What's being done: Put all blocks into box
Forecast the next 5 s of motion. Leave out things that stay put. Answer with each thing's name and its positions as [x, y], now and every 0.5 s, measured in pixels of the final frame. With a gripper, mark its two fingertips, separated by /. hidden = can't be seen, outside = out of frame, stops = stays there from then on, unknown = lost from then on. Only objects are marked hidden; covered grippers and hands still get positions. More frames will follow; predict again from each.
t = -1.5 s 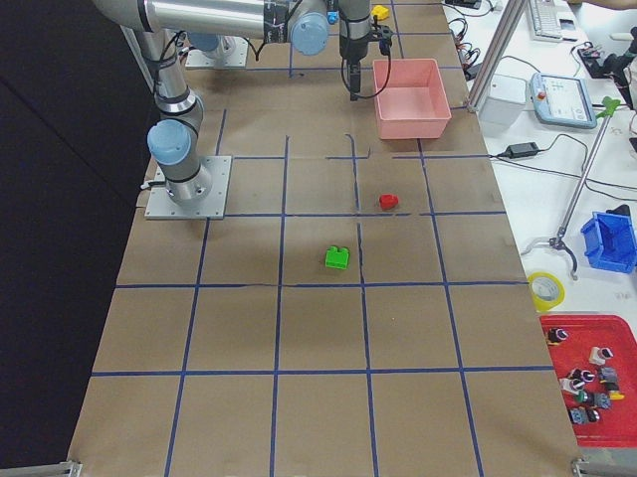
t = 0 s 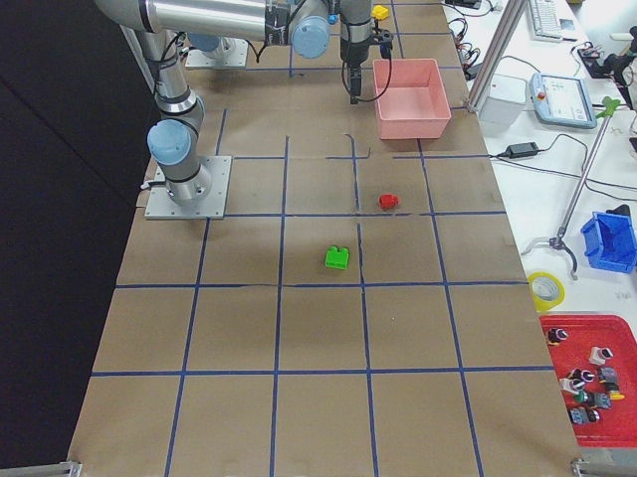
green block: [337, 257] [337, 257] [337, 257] [337, 257] [337, 257] [337, 257] [337, 257] [337, 257] [338, 258] [339, 259] [359, 230]
robot's left gripper: outside outside outside outside outside [338, 2]/[335, 11] [336, 10]/[332, 19] [333, 15]/[328, 23] [332, 17]/[327, 24] [332, 13]/[328, 19] outside
robot's right gripper: [352, 85]/[354, 104] [355, 113]/[360, 132] [349, 161]/[355, 185] [341, 212]/[342, 239] [338, 235]/[338, 261] [334, 241]/[333, 267] [335, 245]/[334, 271] [339, 248]/[338, 273] [338, 251]/[338, 272] [338, 252]/[338, 269] [353, 235]/[354, 253]

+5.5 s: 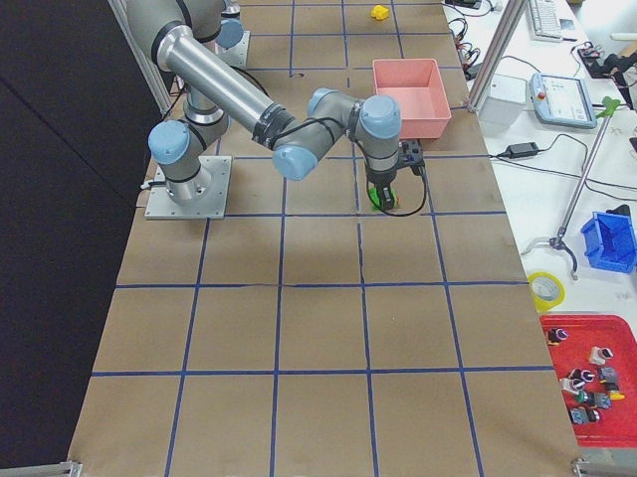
green block: [381, 197] [389, 168] [395, 138] [398, 110] [403, 92] [407, 81] [408, 98] [409, 111] stops
blue block: hidden hidden [411, 14] [417, 52] [415, 72] [413, 88] [413, 88] [413, 88] hidden hidden [413, 88]
robot's left gripper: outside outside [418, 15]/[423, 21] [416, 57]/[421, 64] [413, 59]/[420, 70] [414, 15]/[422, 26] outside outside outside outside [389, 3]/[376, 9]
robot's right gripper: [378, 192]/[384, 210] [391, 154]/[398, 169] [394, 133]/[401, 149] [395, 103]/[399, 118] [400, 81]/[401, 97] [412, 65]/[412, 82] [414, 60]/[415, 86] [418, 74]/[420, 99] [415, 114]/[422, 136] [407, 156]/[414, 177] [394, 186]/[399, 208]

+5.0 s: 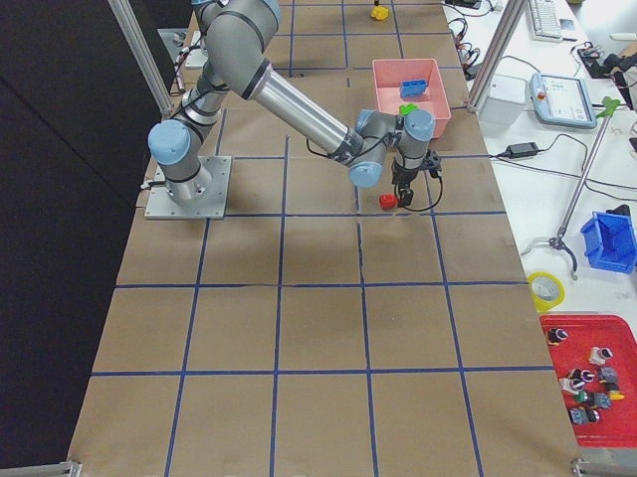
red block: [388, 202] [390, 200] [391, 198] [397, 184] [413, 142] [419, 113] [424, 84] [424, 90] [422, 102] stops
robot's left gripper: [390, 2]/[377, 8] [385, 12]/[372, 17] [382, 15]/[373, 20] [385, 9]/[377, 14] outside outside outside [407, 4]/[411, 10] [411, 33]/[417, 40] [410, 61]/[417, 69] [411, 65]/[420, 74]
robot's right gripper: [395, 185]/[400, 207] [388, 190]/[392, 211] [385, 194]/[388, 206] [398, 186]/[400, 195] [414, 132]/[416, 141] [416, 80]/[416, 90] [422, 69]/[422, 79] [421, 61]/[421, 86] [412, 70]/[413, 96] [393, 82]/[400, 106] [347, 76]/[353, 99]

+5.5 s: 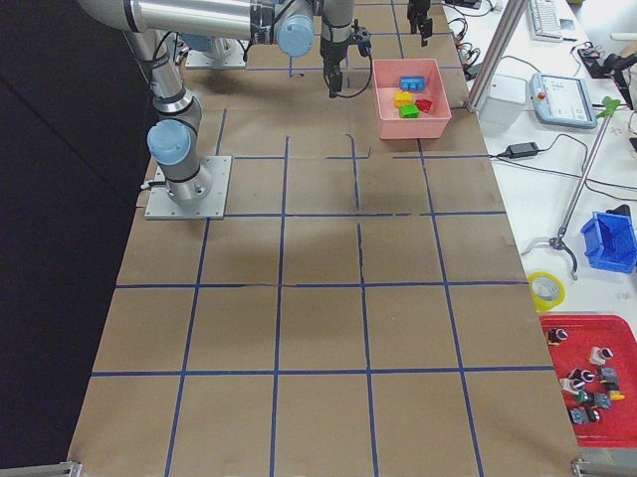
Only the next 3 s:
robot's left gripper: [414, 35]/[424, 47] [394, 4]/[399, 16] outside/[367, 2] outside stops
robot's right gripper: [328, 76]/[333, 97] [327, 66]/[331, 86] [328, 60]/[333, 79] [327, 60]/[332, 79] [324, 61]/[328, 80] [321, 58]/[325, 78] [316, 56]/[320, 75]

